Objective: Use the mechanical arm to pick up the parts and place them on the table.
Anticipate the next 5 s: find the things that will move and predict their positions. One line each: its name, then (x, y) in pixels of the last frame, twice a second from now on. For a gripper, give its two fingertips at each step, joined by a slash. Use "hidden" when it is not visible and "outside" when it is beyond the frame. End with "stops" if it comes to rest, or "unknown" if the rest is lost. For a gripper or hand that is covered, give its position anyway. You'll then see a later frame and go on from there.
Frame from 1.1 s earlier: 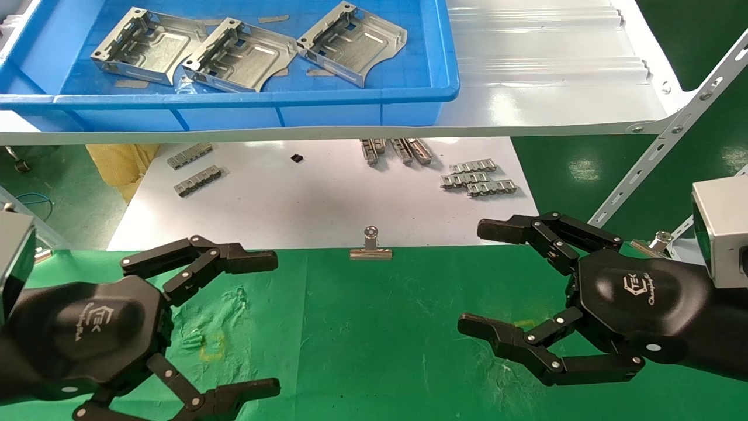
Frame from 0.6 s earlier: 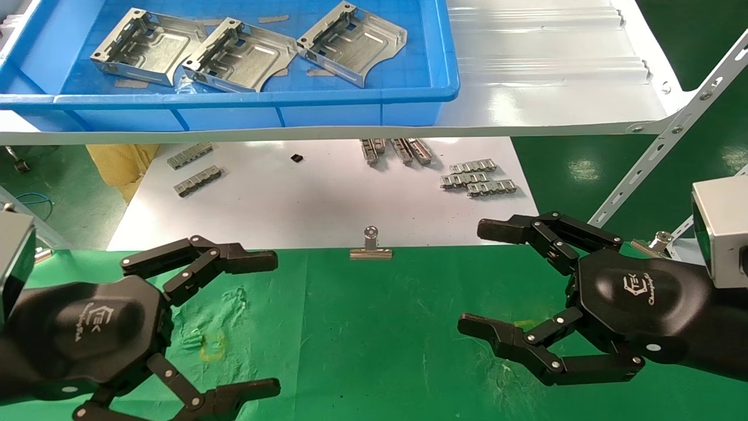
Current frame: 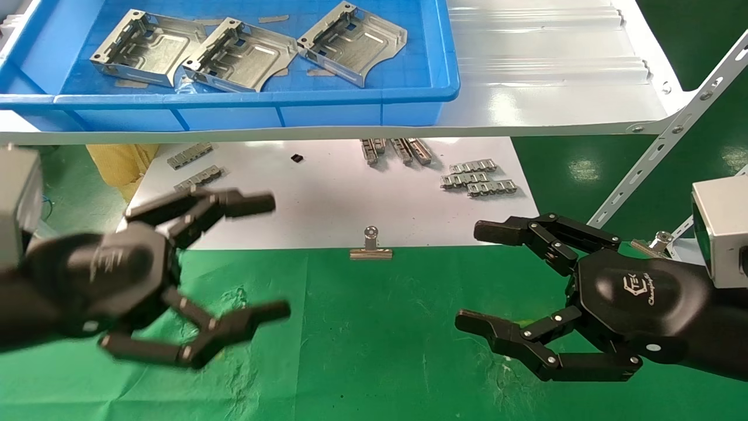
stamped silver metal bracket: (241, 55) (241, 55) (241, 55) (241, 55) (241, 55) (240, 55) (235, 35) (227, 1) (236, 109) (219, 330) (199, 370)
left gripper: (273, 202)/(289, 309) (235, 33)/(277, 87) (206, 10)/(252, 47) (193, 18)/(240, 50) (201, 30)/(239, 58) (216, 39)/(233, 53) outside outside (246, 50)/(252, 62) (241, 265)/(237, 291) (222, 319)/(220, 339)
right gripper: (475, 230)/(456, 320) (462, 240)/(448, 301) (452, 257)/(447, 279) (451, 264)/(450, 271) stops

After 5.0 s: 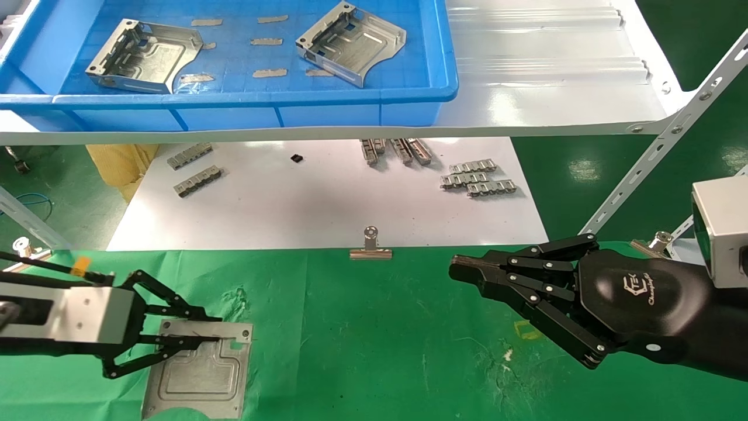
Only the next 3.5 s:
stamped silver metal bracket: (199, 370) (211, 369) (207, 358) (209, 355) (212, 352) stops
left gripper: (222, 319)/(220, 339) (230, 323)/(229, 341) (222, 315)/(222, 332) (233, 299)/(233, 337) (244, 284)/(245, 341) (255, 269)/(256, 346) (268, 261)/(273, 355) (278, 260)/(284, 365)
right gripper: (451, 264)/(450, 271) (451, 264)/(450, 271) (451, 264)/(450, 271) (451, 264)/(450, 272) (451, 264)/(449, 272) (451, 263)/(449, 272) (455, 250)/(445, 287) (469, 234)/(451, 311)

